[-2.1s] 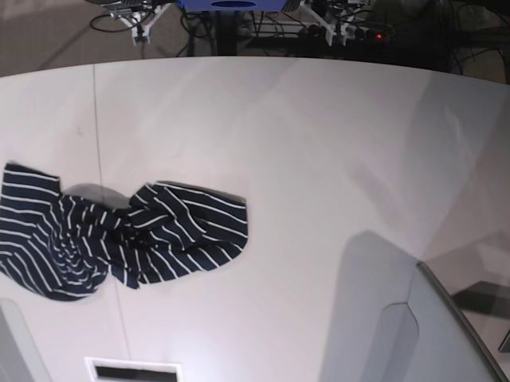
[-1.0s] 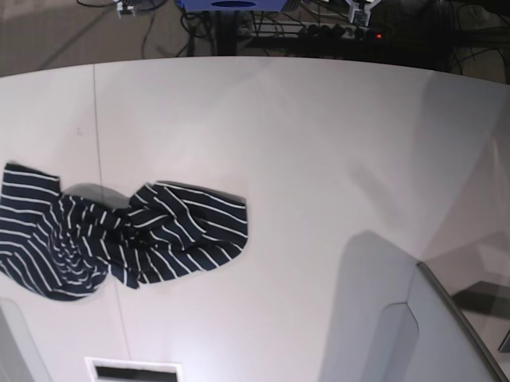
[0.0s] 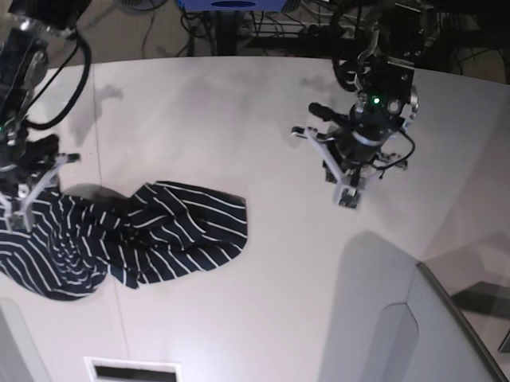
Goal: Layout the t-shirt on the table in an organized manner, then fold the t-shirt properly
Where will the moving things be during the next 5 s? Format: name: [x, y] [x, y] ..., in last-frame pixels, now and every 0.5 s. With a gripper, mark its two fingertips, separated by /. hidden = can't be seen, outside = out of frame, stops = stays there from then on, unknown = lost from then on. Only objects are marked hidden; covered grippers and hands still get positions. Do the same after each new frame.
navy striped t-shirt: [112, 236] [112, 236] [112, 236] [112, 236] [115, 232] [118, 228] [109, 239] [103, 243] [103, 241] [104, 238] [104, 236]
robot's left gripper: [332, 175]/[332, 175] [316, 180]/[316, 180] [332, 173]/[309, 167] [334, 179]/[310, 173] [336, 180]/[312, 174] [284, 190]/[262, 179] [274, 181]/[254, 169] [228, 183]/[209, 168] [265, 160]/[250, 142] [235, 142]/[222, 122] [189, 203]/[169, 174]
robot's right gripper: [59, 189]/[41, 190] [26, 207]/outside [14, 209]/outside [30, 201]/[11, 188] [37, 187]/[35, 186] [17, 216]/[15, 216] outside outside outside outside outside

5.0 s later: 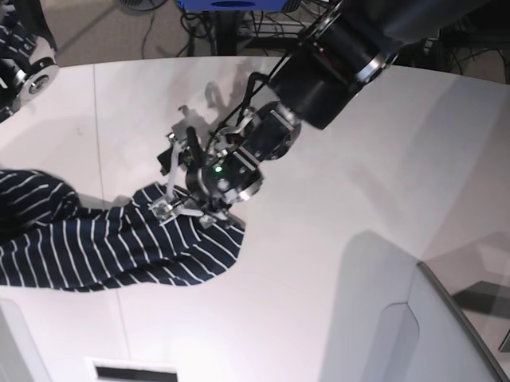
navy striped t-shirt: [104, 236] [104, 236] [104, 236] [109, 241] [118, 236] [127, 231] [135, 225] stops
robot's left gripper: [189, 203]/[169, 174] [179, 228]/[164, 196] [190, 215]/[173, 186] [215, 222]/[193, 200] [254, 203]/[232, 180] [194, 219]/[176, 186] [215, 209]/[199, 178] [216, 221]/[199, 190] [231, 218]/[214, 188] [231, 204]/[225, 192] [228, 199]/[227, 197]

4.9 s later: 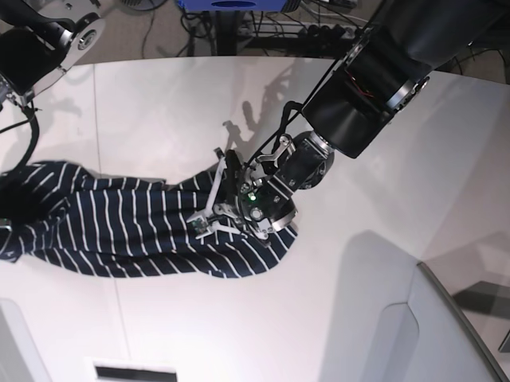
navy striped t-shirt: [137, 224] [140, 226] [139, 246] [133, 286] [139, 304] [145, 320] [154, 320] [163, 290] [159, 261] [162, 308] [167, 304]
robot's left gripper: [229, 201]/[226, 195] [225, 238]/[225, 237] [258, 338]/[257, 336] outside outside outside outside [377, 352]/[376, 350] [376, 313]/[375, 312] outside outside

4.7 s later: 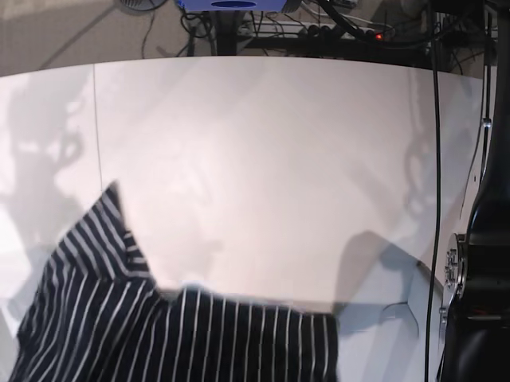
navy striped t-shirt: [163, 326] [169, 290] [174, 253] [179, 216] [175, 199] [175, 199] [175, 199] [175, 196] [174, 193] [168, 184] [166, 181]
robot's left gripper: outside [370, 343]/[369, 341] [365, 220]/[364, 219] [354, 127]/[354, 125] [350, 119]/[350, 118] [367, 173]/[358, 162] [321, 185]/[290, 155] [290, 126]/[290, 126] [299, 87]/[299, 87] [330, 102]/[330, 102] [366, 147]/[366, 147]
robot's right gripper: outside outside [28, 185]/[26, 186] [35, 152]/[33, 152] [50, 126]/[35, 131] [58, 139]/[20, 150] [59, 196]/[24, 202] [54, 194]/[53, 194] [36, 164]/[34, 164] [12, 145]/[11, 145] [56, 180]/[55, 180]

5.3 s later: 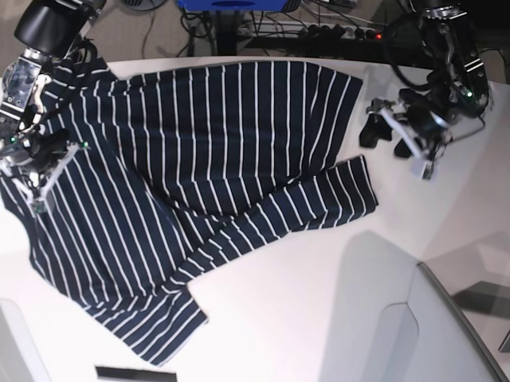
navy striped t-shirt: [166, 181] [166, 181] [166, 181] [166, 182] [167, 182] [179, 189] [182, 191] [182, 191] [185, 190] [189, 188] [194, 188]
robot's left gripper: [393, 153]/[363, 144] [383, 148]/[356, 145] [374, 160]/[351, 163] [347, 165]/[346, 165] [376, 239]/[375, 239] [384, 309]/[384, 309] [381, 333]/[356, 343] [320, 238]/[307, 235] [310, 161]/[309, 161] [375, 167]/[375, 167] [385, 197]/[384, 197]
robot's right gripper: [66, 179]/[64, 179] [64, 178]/[63, 178] [64, 174]/[63, 175] [63, 174]/[62, 175] [59, 175]/[58, 176] [62, 175]/[60, 175] [70, 176]/[69, 176] [53, 175]/[52, 176] [44, 166]/[43, 166] [47, 156]/[46, 156] [40, 172]/[38, 172]

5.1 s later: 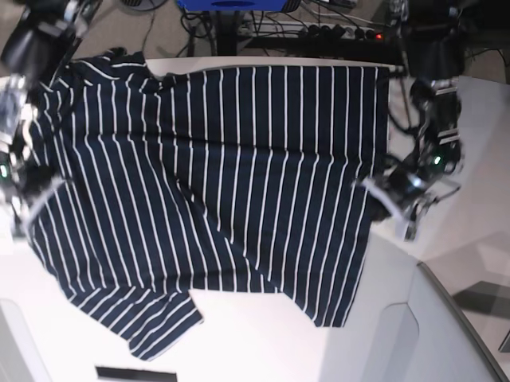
robot's left gripper: [373, 219]/[373, 219] [337, 212]/[337, 212] [342, 195]/[342, 195] [349, 212]/[349, 212] [329, 266]/[329, 266] [339, 249]/[339, 249] [364, 253]/[364, 253] [369, 135]/[369, 135] [385, 111]/[375, 109] [375, 109]/[360, 107] [334, 124]/[334, 124]
robot's right gripper: [45, 202]/[44, 202] [72, 246]/[71, 246] [37, 223]/[36, 223] [30, 261]/[28, 260] [31, 207]/[29, 207] [28, 167]/[27, 167] outside [23, 116]/[1, 106] [29, 103]/[7, 92] [28, 106]/[6, 95] [21, 125]/[20, 125]

